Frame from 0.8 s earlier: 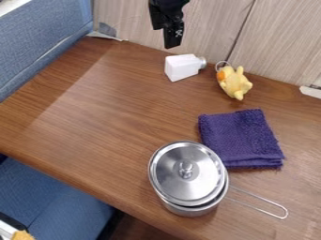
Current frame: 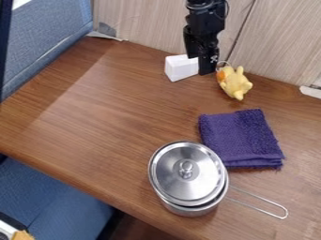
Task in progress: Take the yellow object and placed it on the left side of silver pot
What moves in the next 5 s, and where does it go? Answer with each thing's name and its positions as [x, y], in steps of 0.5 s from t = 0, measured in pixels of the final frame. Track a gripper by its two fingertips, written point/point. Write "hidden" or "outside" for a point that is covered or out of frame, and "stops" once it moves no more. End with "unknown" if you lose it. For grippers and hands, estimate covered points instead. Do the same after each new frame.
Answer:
yellow plush duck: [234, 82] [236, 82] [238, 81] [240, 80] [238, 80] [233, 79] [217, 58] [167, 56] [119, 92] [97, 120] [96, 132]
black robot gripper: [207, 73]/[194, 56] [218, 77]/[208, 63] [229, 81]/[223, 70] [237, 83]/[235, 75] [235, 82]/[233, 75] [230, 79]/[228, 72] [213, 56]/[211, 50] [164, 53]/[161, 47] [114, 89]/[115, 82] [91, 119]/[95, 111] [91, 131]/[95, 118]

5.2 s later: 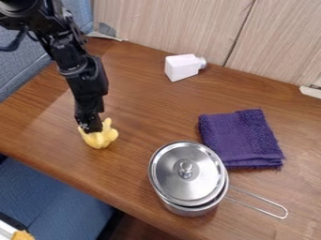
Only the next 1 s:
black robot gripper: [93, 132]/[97, 113] [94, 116]/[99, 92] [99, 84]/[105, 58]

